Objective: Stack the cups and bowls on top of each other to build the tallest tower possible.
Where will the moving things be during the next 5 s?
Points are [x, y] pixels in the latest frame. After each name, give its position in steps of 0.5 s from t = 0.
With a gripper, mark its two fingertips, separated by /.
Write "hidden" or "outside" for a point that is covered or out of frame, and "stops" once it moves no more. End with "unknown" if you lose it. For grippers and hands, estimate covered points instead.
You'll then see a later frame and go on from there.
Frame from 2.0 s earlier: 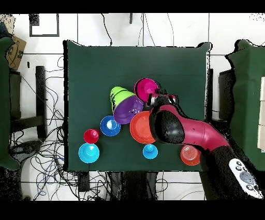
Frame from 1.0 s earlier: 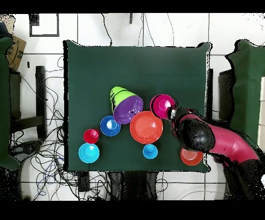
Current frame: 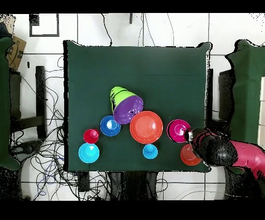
pink cup: [179, 131] [179, 125] [179, 123] [184, 117] [181, 118] stops
gripper: [190, 128]/[190, 128] [190, 122]/[190, 122] [190, 119]/[190, 119] [186, 119]/[194, 118] [185, 118]/[193, 116] [184, 118]/[193, 116] [182, 112]/[191, 110] [181, 107]/[190, 105] [177, 105]/[186, 102] [168, 106]/[177, 104] [159, 111]/[168, 108]

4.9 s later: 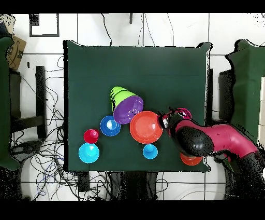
gripper: [160, 110]/[168, 107] [153, 113]/[161, 109] [136, 112]/[143, 107] [125, 111]/[130, 103] [120, 101]/[124, 93] [118, 91]/[122, 83] [120, 87]/[123, 78] [122, 87]/[126, 79] [126, 91]/[129, 83] [129, 94]/[131, 86] [131, 96]/[132, 88]

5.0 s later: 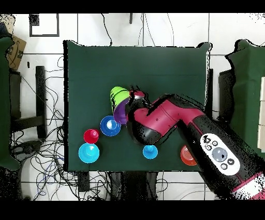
gripper: [131, 96]/[132, 88] [127, 93]/[128, 85] [123, 90]/[123, 82] [121, 93]/[122, 86] [120, 96]/[121, 89] [122, 98]/[123, 91] [127, 102]/[128, 94] [130, 103]/[131, 96] [131, 101]/[132, 93] [130, 100]/[131, 92] [122, 96]/[123, 89]

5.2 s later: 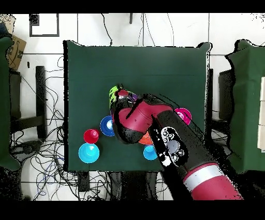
purple bowl: [125, 107] [128, 109] [130, 114] stops
gripper: [119, 94]/[119, 86] [123, 93]/[123, 85] [129, 94]/[130, 87] [134, 94]/[136, 87] [139, 93]/[141, 86] [136, 93]/[139, 86] [134, 97]/[137, 89] [135, 102]/[137, 95] [134, 103]/[136, 96] [132, 101]/[135, 94] [131, 100]/[134, 93]

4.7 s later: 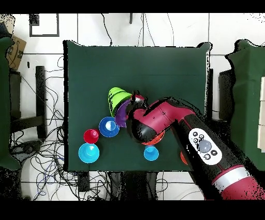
purple bowl: [130, 113] [129, 113] [129, 113] [129, 111] [128, 109] [122, 109] [117, 110] [122, 110] [134, 113] [149, 123] [149, 132]
large green bowl: [122, 105] [122, 105] [121, 106] [120, 106] [119, 106] [115, 106] [112, 106] [118, 104] [131, 105] [145, 116] [145, 126]
small green bowl: [118, 96] [117, 96] [116, 97] [114, 98] [114, 98] [112, 95] [111, 92] [112, 92] [112, 92] [111, 95] [108, 99]
dark blue cup: [109, 127] [109, 127] [109, 128] [108, 128] [108, 128] [106, 131] [104, 134] stops
small red cup: [91, 136] [91, 136] [91, 136] [91, 136] [91, 136] [84, 138] [78, 139] stops
gripper: [131, 100]/[134, 93] [131, 100]/[133, 93] [124, 103]/[126, 96] [120, 102]/[122, 95] [119, 102]/[121, 95] [117, 97]/[117, 96] [117, 96]/[118, 95] [121, 96]/[121, 95] [142, 100]/[142, 99] [157, 112]/[158, 112] [156, 122]/[156, 121]

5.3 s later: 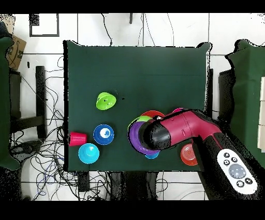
purple bowl: [147, 137] [145, 142] [147, 147] [146, 148] [148, 147] [150, 147] [155, 149] [160, 152] stops
large green bowl: [143, 129] [142, 134] [144, 140] [142, 141] [144, 139] [147, 138] [149, 139] [153, 141] [154, 126] stops
gripper: [154, 125]/[155, 124] [155, 129]/[155, 128] [156, 134]/[156, 134] [155, 136]/[156, 136] [161, 137]/[161, 137] [164, 137]/[165, 137] [166, 137]/[166, 136] [169, 137]/[169, 137] [172, 144]/[172, 144] stops

